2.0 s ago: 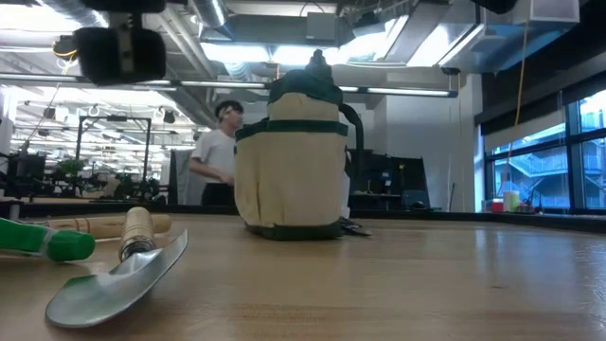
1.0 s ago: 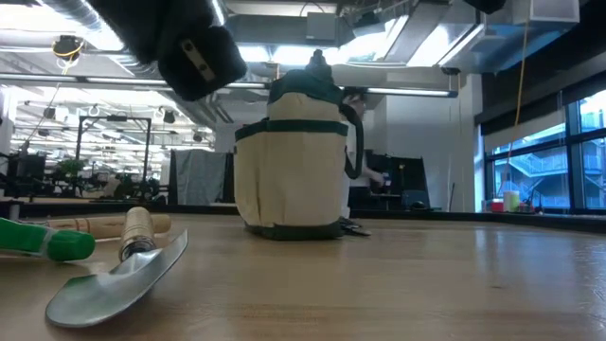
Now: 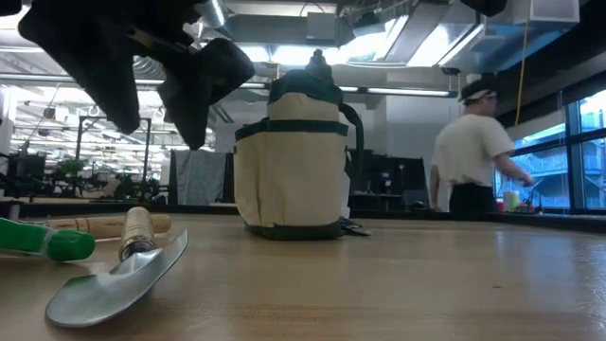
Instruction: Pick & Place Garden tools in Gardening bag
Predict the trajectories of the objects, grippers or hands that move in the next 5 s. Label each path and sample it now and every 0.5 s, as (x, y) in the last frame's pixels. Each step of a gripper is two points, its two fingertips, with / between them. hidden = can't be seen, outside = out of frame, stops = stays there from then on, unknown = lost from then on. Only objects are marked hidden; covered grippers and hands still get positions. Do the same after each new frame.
metal trowel with wooden handle: (123, 267) (123, 267) (123, 267) (145, 262) (151, 260) (187, 251) (210, 11) hidden hidden hidden hidden
green-handled garden tool: (43, 240) (43, 240) (43, 240) (32, 238) (28, 237) (30, 237) (25, 238) stops
robot's left gripper: (196, 145)/(136, 131) (200, 149)/(137, 140) (188, 204)/(111, 204) (156, 240)/(72, 246) (149, 250)/(74, 258) (118, 254)/(98, 256) (236, 33)/(236, 23) outside outside outside outside
robot's right gripper: outside outside outside outside outside outside outside outside/(433, 9) outside (420, 83)/(419, 90) (369, 172)/(369, 172)

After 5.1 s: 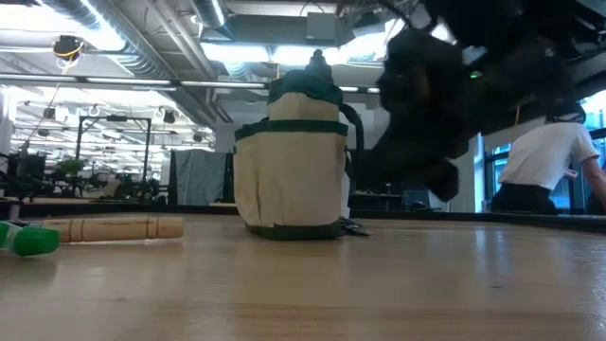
beige and green gardening bag: (293, 158) (265, 156) stops
robot's right gripper: (354, 177)/(354, 177) (265, 152)/(265, 152) (229, 116)/(229, 117) outside outside/(402, 11) outside outside outside outside outside outside

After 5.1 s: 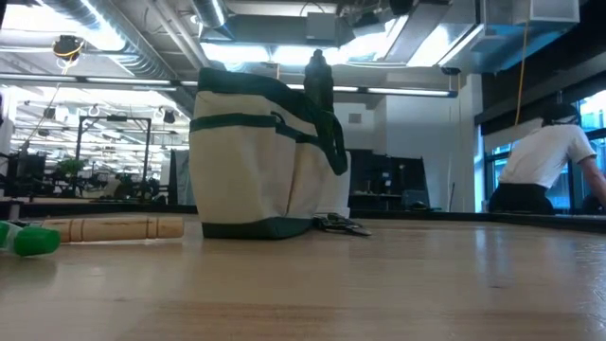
metal trowel with wooden handle: hidden hidden hidden hidden hidden hidden hidden hidden (281, 10) (270, 2) (270, 2)
robot's right gripper: outside outside outside outside outside outside (405, 8)/(386, 32) (388, 73)/(365, 79) (340, 63)/(326, 63) (311, 124)/(298, 120) (312, 120)/(304, 118)

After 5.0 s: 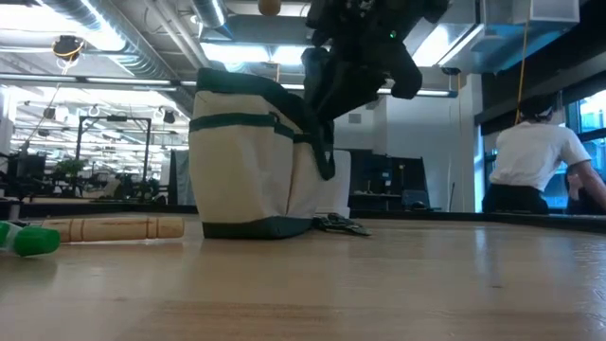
metal trowel with wooden handle: (270, 2) (263, 6) (264, 9) (271, 11) (273, 11) (275, 11) (286, 10) stops
beige and green gardening bag: (258, 155) (265, 156) (265, 156) (263, 153) (289, 152) (307, 154) stops
dark pruning shears: (341, 224) (339, 224) (339, 224) (346, 225) (362, 228) hidden hidden hidden hidden hidden hidden
robot's right gripper: (312, 120)/(304, 118) (304, 120)/(301, 118) (326, 136)/(326, 136) (324, 88)/(324, 88) (333, 92)/(333, 92) (344, 107)/(344, 107) (353, 92)/(353, 92) (390, 36)/(365, 53) (355, 3)/(329, 19) (336, 48)/(318, 58) (334, 61)/(316, 71)

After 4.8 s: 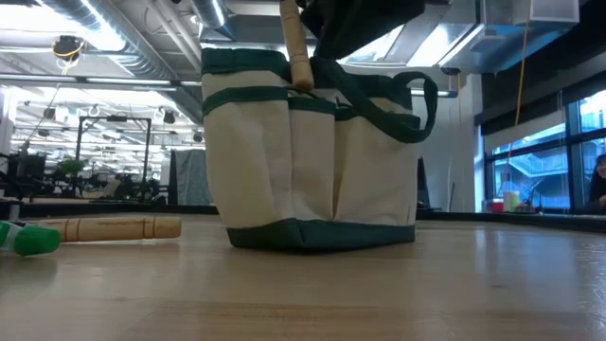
metal trowel with wooden handle: (289, 11) (288, 12) (288, 15) (290, 20) (290, 24) (287, 28) (293, 63) (293, 70) (296, 70) (296, 71) (289, 62)
robot's left gripper: outside outside outside (300, 7)/(300, 7) (297, 9)/(297, 9) (296, 16)/(296, 16) (298, 51)/(298, 51) (296, 59)/(296, 58) (276, 54)/(298, 39) (282, 51)/(303, 37) (287, 37)/(288, 36)
robot's right gripper: (332, 51)/(315, 61) (332, 62)/(316, 72) (340, 105)/(340, 105) (348, 106)/(348, 106) (348, 108)/(348, 108) stops

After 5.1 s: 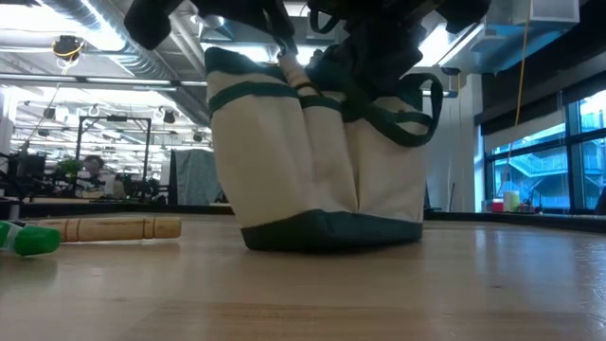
metal trowel with wooden handle: (288, 60) (306, 56) (330, 64) (346, 73) hidden hidden hidden (343, 93) (340, 91) (342, 90) (345, 89)
beige and green gardening bag: (318, 153) (323, 150) (331, 147) (337, 143) (338, 143) (340, 144) (339, 145) (322, 150) stops
robot's left gripper: (286, 32)/(287, 31) (309, 27)/(310, 27) (329, 30)/(330, 30) (342, 39)/(343, 39) (346, 52)/(347, 52) (349, 66)/(349, 65) (360, 74)/(360, 74) (354, 79)/(388, 54) (344, 72)/(395, 33) (350, 55)/(402, 14) (338, 43)/(387, 3)
robot's right gripper: (346, 110)/(346, 110) (345, 105)/(345, 105) (349, 110)/(349, 110) (349, 111)/(349, 111) (347, 111)/(347, 111) (348, 112)/(348, 112) (348, 112)/(348, 112) (341, 106)/(341, 106) (344, 107)/(344, 107) (369, 106)/(348, 116) (388, 114)/(349, 125)

